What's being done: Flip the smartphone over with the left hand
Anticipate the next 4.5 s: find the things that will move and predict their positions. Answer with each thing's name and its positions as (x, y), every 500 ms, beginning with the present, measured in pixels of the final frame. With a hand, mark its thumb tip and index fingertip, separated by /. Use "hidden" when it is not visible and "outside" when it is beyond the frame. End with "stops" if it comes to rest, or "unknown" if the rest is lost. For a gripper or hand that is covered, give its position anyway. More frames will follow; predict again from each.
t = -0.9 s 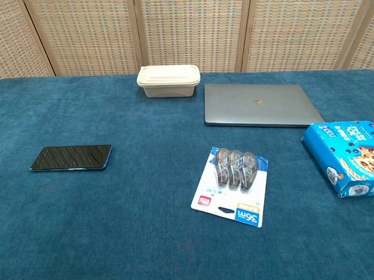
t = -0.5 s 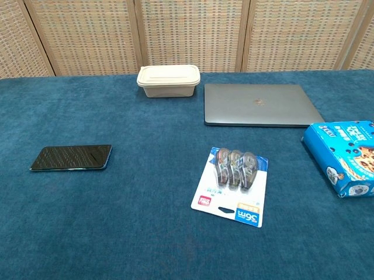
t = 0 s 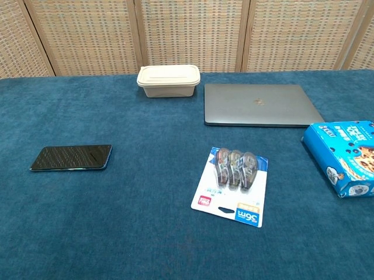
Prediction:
blue smartphone: (74, 157) (74, 157) (74, 157) (74, 157) (74, 156) (75, 152) (78, 140) (82, 125) (85, 128) (85, 128)
left robot hand: outside (45, 161)/(66, 118) (59, 168)/(77, 128) (68, 170)/(83, 131) (72, 170)/(86, 132) (72, 163)/(87, 141) (75, 144)/(85, 135) (74, 106)/(82, 101) (60, 93)/(66, 40) outside

